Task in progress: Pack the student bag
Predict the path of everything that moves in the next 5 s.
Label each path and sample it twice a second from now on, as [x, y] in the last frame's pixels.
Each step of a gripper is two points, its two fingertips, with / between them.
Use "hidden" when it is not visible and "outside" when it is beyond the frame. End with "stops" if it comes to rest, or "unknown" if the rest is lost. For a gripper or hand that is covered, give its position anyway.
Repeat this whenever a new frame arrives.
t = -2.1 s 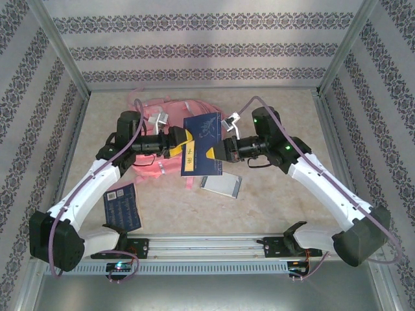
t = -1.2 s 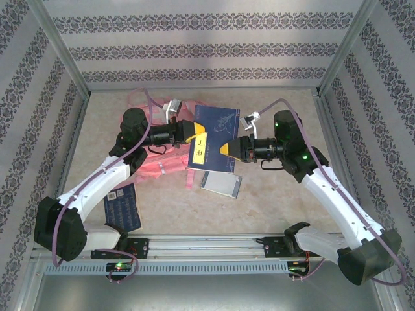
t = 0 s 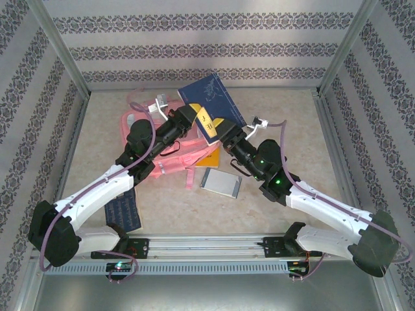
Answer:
navy book with yellow label: [212, 109] [236, 115] [251, 140] [252, 149] [253, 151] [255, 151] [260, 148] [259, 144] [250, 142] [239, 141] [238, 142]
pink backpack: [173, 138] [173, 138] [173, 138] [173, 138] [173, 138] [174, 137] [181, 132] [188, 140] [188, 149] [190, 152] [190, 153]
robot's left gripper: [199, 108]/[199, 107] [198, 116]/[201, 111] [189, 116]/[198, 107] [190, 121]/[197, 115] [195, 121]/[198, 118] [197, 115]/[197, 115] [185, 98]/[186, 98] [189, 112]/[189, 112] [192, 128]/[193, 128] [190, 125]/[202, 125] [209, 130]/[225, 133]
robot's right gripper: [215, 120]/[218, 126] [236, 122]/[236, 123] [259, 148]/[261, 149] [259, 155]/[261, 156] [259, 156]/[260, 157] [260, 157]/[261, 158] [266, 149]/[268, 150] [269, 146]/[271, 147] [250, 148]/[251, 149] [239, 142]/[239, 143] [238, 142]/[239, 143]

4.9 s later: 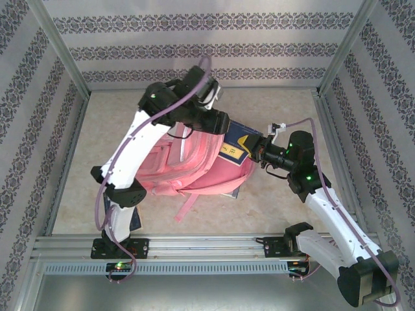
navy book with yellow label: [238, 142] [238, 142] [232, 150] [225, 160] [217, 166] [209, 156] hidden hidden hidden hidden hidden
pink backpack: [190, 153] [190, 153] [189, 155] [189, 157] [188, 159] [189, 159] [189, 158] [188, 158] [183, 149] [178, 140] [172, 137]
robot's left gripper: [208, 124]/[224, 127] [210, 135]/[225, 138] [218, 137]/[219, 137] [194, 120]/[194, 121] [191, 123]/[191, 123] [191, 123]/[191, 123] [189, 122]/[189, 122] [191, 120]/[191, 120] [188, 111]/[189, 111] [172, 93]/[172, 93] [171, 96]/[171, 96]
robot's right gripper: [238, 141]/[239, 143] [238, 142]/[239, 144] [239, 146]/[240, 147] [246, 163]/[247, 164] [227, 165]/[228, 166] [215, 154]/[216, 155] [195, 155]/[197, 156] [176, 144]/[177, 146] [164, 126]/[172, 133] [195, 114]/[204, 119] [229, 139]/[238, 142]

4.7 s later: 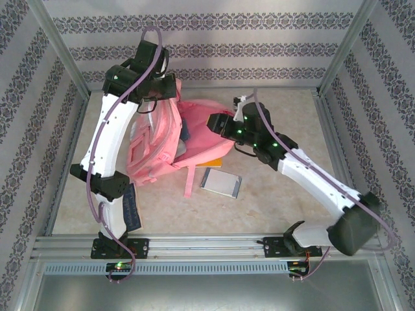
pink backpack: [176, 137] [170, 137] [163, 137] stops
navy book with barcode: [123, 209] [123, 209] [123, 209] [123, 209] [129, 209] [152, 205] [161, 202] [171, 199] [173, 198] stops
robot's left gripper: [168, 90]/[168, 90] [176, 100]/[182, 97] [139, 139]/[156, 129] [126, 203]/[144, 192] [134, 213]/[148, 206] [166, 207]/[178, 200] [180, 190]/[191, 183] [154, 196]/[166, 188] [154, 201]/[166, 193] [156, 201]/[165, 193] [169, 195]/[172, 191]
robot's right gripper: [208, 119]/[217, 123] [234, 154]/[243, 157] [237, 169]/[248, 170] [229, 174]/[241, 175] [228, 175]/[240, 176] [223, 180]/[234, 181] [209, 192]/[216, 193] [187, 193]/[195, 193] [186, 194]/[190, 195] stops

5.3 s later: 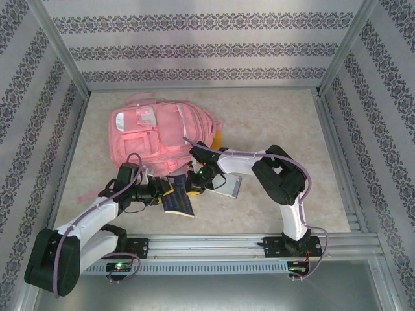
pink backpack: [162, 137] [162, 137] [162, 137] [162, 137] [162, 137] [162, 137] [162, 137] [162, 137] [162, 137] [165, 139] [171, 149]
navy book with barcode: [177, 196] [176, 189] [174, 137] [179, 126] [185, 116] [191, 105] [247, 139] [254, 154] [252, 159] [250, 155] [239, 147]
robot's left gripper: [170, 194]/[174, 190] [171, 188]/[172, 187] [169, 141]/[169, 140] [174, 103]/[174, 101] [181, 105]/[181, 104] [183, 109]/[185, 104] [175, 119]/[183, 113] [181, 116]/[189, 111] [182, 122]/[188, 117] [187, 123]/[187, 123] [176, 117]/[177, 117]
robot's right gripper: [187, 194]/[189, 194] [194, 191]/[203, 193] [209, 153]/[219, 158] [192, 113]/[198, 127] [200, 95]/[201, 106] [208, 104]/[208, 106] [259, 136]/[259, 138] [268, 152]/[268, 154] [265, 157]/[266, 158] [263, 156]/[263, 158] [257, 139]/[258, 140]

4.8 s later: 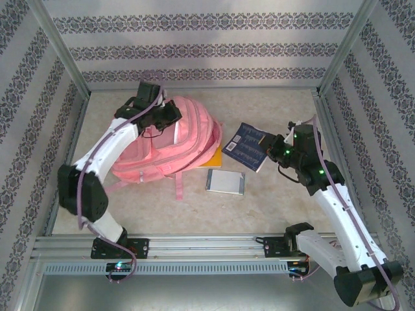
navy book with yellow label: hidden hidden hidden hidden hidden [168, 146] [165, 148] hidden [163, 149] [157, 142] [152, 137]
pink backpack: [169, 141] [175, 160] [171, 167] [171, 167] [170, 168] [168, 168] [165, 171] [167, 169] [169, 167] [161, 158] [152, 152]
navy book with barcode: [249, 147] [224, 146] [204, 150] [200, 148] [200, 153] [201, 160] [199, 165] [176, 157] hidden hidden hidden
robot's left gripper: [180, 117]/[181, 117] [176, 134]/[176, 134] [168, 142]/[180, 140] [194, 147]/[209, 149] [196, 147]/[196, 147] [165, 131]/[166, 131] [160, 133]/[161, 133] [164, 128]/[164, 128] [165, 123]/[165, 123] [151, 114]/[151, 114] [133, 107]/[134, 107]
robot's right gripper: [261, 142]/[262, 144] [238, 141]/[240, 142] [211, 142]/[212, 144] [206, 139]/[206, 141] [207, 139]/[207, 141] [213, 156]/[214, 157] [210, 158]/[211, 159] [186, 149]/[187, 151] [159, 144]/[161, 145] [151, 134]/[165, 141] [206, 129]/[217, 135]

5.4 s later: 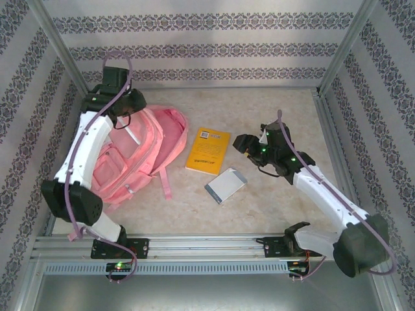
yellow book: [208, 151] [208, 151] [208, 151] [206, 151] [204, 151] [203, 150] [208, 144] [210, 131] [201, 127] [198, 131] [200, 128]
robot's left gripper: [135, 104]/[141, 102] [178, 120]/[189, 118] [188, 150]/[198, 147] [187, 157]/[196, 155] [188, 158]/[195, 157] [188, 158]/[195, 157] [188, 158]/[196, 156] [172, 131]/[185, 127] [173, 134]/[186, 129] [189, 135]/[192, 129] [190, 123]/[191, 121]
robot's right gripper: [234, 143]/[243, 151] [229, 147]/[236, 153] [221, 148]/[228, 153] [215, 148]/[222, 152] [213, 152]/[221, 155] [209, 147]/[216, 151] [212, 150]/[213, 151] [216, 128]/[218, 129] [203, 126]/[204, 127] [209, 131]/[209, 132] [214, 126]/[220, 135]

